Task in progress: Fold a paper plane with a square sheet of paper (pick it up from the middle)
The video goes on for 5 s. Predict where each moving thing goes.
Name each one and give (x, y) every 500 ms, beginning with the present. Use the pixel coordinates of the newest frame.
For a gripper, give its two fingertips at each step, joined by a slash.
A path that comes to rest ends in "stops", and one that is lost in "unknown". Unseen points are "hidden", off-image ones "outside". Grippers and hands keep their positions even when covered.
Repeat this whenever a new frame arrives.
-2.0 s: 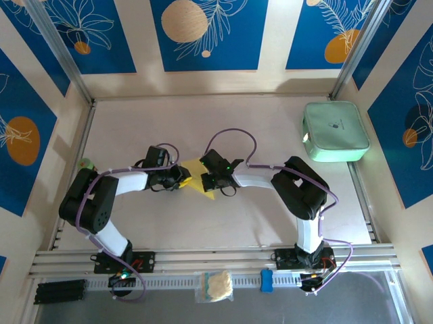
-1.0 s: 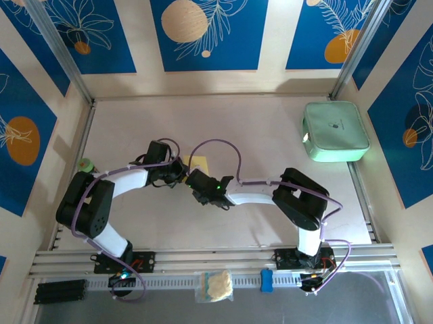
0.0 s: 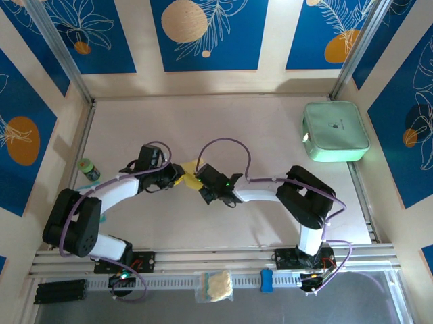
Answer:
robot's left gripper: (182, 177)/(184, 174) (189, 183)/(190, 182) (189, 185)/(191, 184) (190, 185)/(192, 183) (190, 185)/(192, 183) (190, 185)/(192, 183) (186, 183)/(189, 181) (191, 181)/(194, 178) (194, 184)/(198, 181) stops

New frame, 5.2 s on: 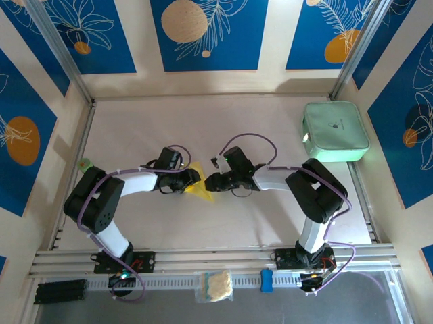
robot's left gripper: (192, 186)/(199, 181) (192, 187)/(198, 182) (192, 187)/(199, 181) (192, 187)/(199, 181) (190, 187)/(197, 181) (193, 175)/(198, 172) (199, 176)/(200, 175) stops

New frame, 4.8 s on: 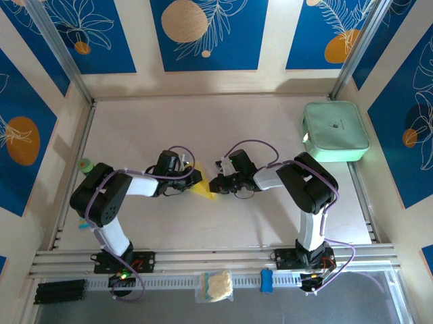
robot's left gripper: (201, 179)/(203, 178) (200, 180)/(201, 179) (201, 179)/(202, 178) (201, 179)/(202, 178) (201, 179)/(202, 178) (201, 179)/(203, 177) (201, 179)/(204, 177) (201, 179)/(204, 177) (201, 179)/(204, 177) (201, 168)/(204, 167) (198, 175)/(200, 174)

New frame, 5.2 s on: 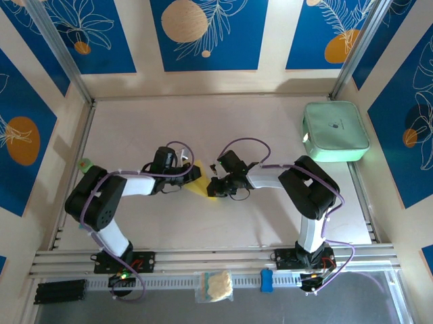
robot's left gripper: (200, 174)/(202, 173) (201, 175)/(203, 174) (201, 176)/(203, 175) (201, 176)/(203, 176) (202, 176)/(203, 175) (202, 175)/(203, 175) (202, 171)/(204, 170) (204, 181)/(205, 180) (202, 179)/(204, 179) (193, 168)/(195, 167) (177, 153)/(180, 152)
robot's right gripper: (210, 194)/(210, 194) (210, 194)/(210, 194) (210, 194)/(210, 194) (221, 204)/(222, 204) (209, 187)/(210, 187) stops

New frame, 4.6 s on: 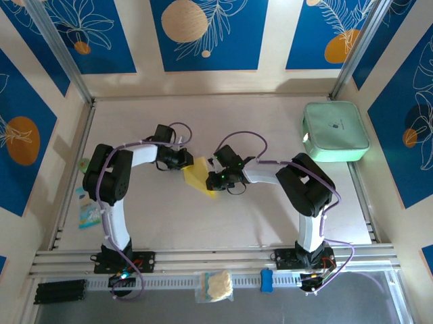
yellow folded paper: (199, 176) (200, 179) (202, 183) stops
robot's left gripper: (191, 165)/(193, 164) (176, 151)/(179, 150) (199, 171)/(202, 170) (201, 178)/(203, 177) (201, 178)/(203, 177) (201, 178)/(202, 178) (202, 178)/(203, 178) (202, 178)/(204, 177) (191, 164)/(200, 160) (180, 177)/(193, 168) (179, 173)/(194, 162)
robot's right gripper: (210, 187)/(211, 187) (213, 191)/(213, 191) (216, 194)/(216, 194) (215, 192)/(215, 192) (209, 189)/(210, 189) (211, 192)/(211, 192) (223, 201)/(223, 201) (232, 204)/(232, 204) (218, 177)/(224, 179) (210, 177)/(215, 178) (208, 177)/(210, 177)

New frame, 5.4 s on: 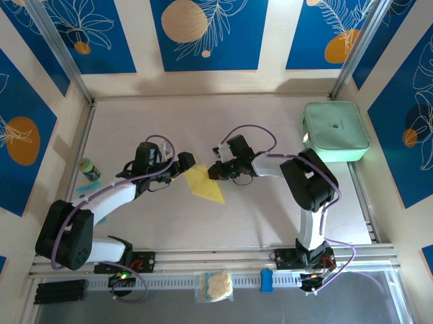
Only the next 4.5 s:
yellow folded paper: (202, 182) (203, 167) (202, 160) (202, 156) (201, 153) (193, 155) (188, 158) (183, 161) (180, 165) (184, 169)
robot's left gripper: (181, 171)/(195, 161) (192, 167)/(200, 159) (205, 163)/(208, 159) (208, 158)/(209, 157) (208, 157)/(208, 157) (193, 159)/(194, 159) (177, 165)/(178, 166) (179, 167)/(180, 168) (180, 168)/(184, 170) (199, 170)/(206, 171)
robot's right gripper: (209, 176)/(209, 176) (209, 156)/(209, 156) (209, 149)/(209, 149) (210, 150)/(210, 150) (215, 145)/(219, 150) (237, 147)/(248, 152) (251, 154)/(263, 160) (256, 158)/(269, 164) stops

